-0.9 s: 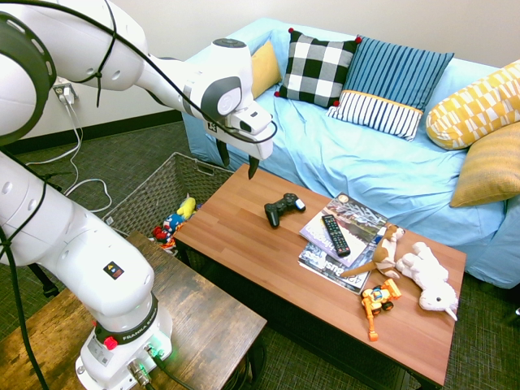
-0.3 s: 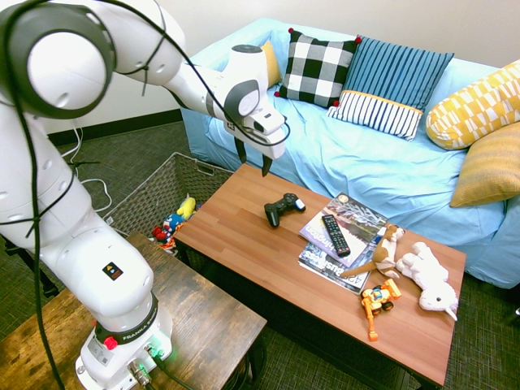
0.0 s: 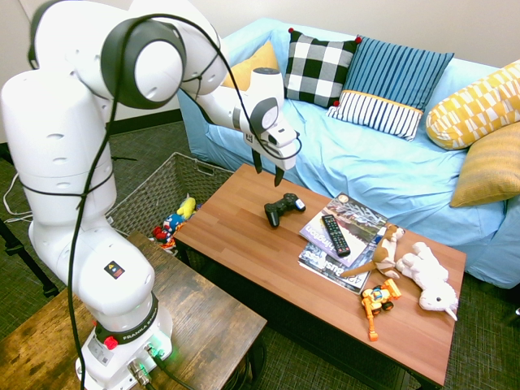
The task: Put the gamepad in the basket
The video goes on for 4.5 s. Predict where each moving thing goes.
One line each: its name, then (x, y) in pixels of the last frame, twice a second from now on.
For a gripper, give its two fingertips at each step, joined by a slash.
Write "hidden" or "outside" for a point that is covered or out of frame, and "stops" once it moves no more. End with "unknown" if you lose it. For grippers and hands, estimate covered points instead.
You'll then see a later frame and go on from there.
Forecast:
black gamepad: (284, 209) (284, 209) (284, 209) (284, 209) (282, 208) (279, 200) (258, 177) (213, 162) (190, 164) (174, 175)
gripper: (278, 185)/(262, 173) (287, 198)/(274, 186) (287, 209)/(276, 198) (288, 213)/(277, 201) (286, 213)/(278, 203) (283, 207)/(276, 199) (260, 177)/(251, 170) (217, 160)/(208, 155) (195, 161)/(186, 157) (176, 182)/(168, 176)

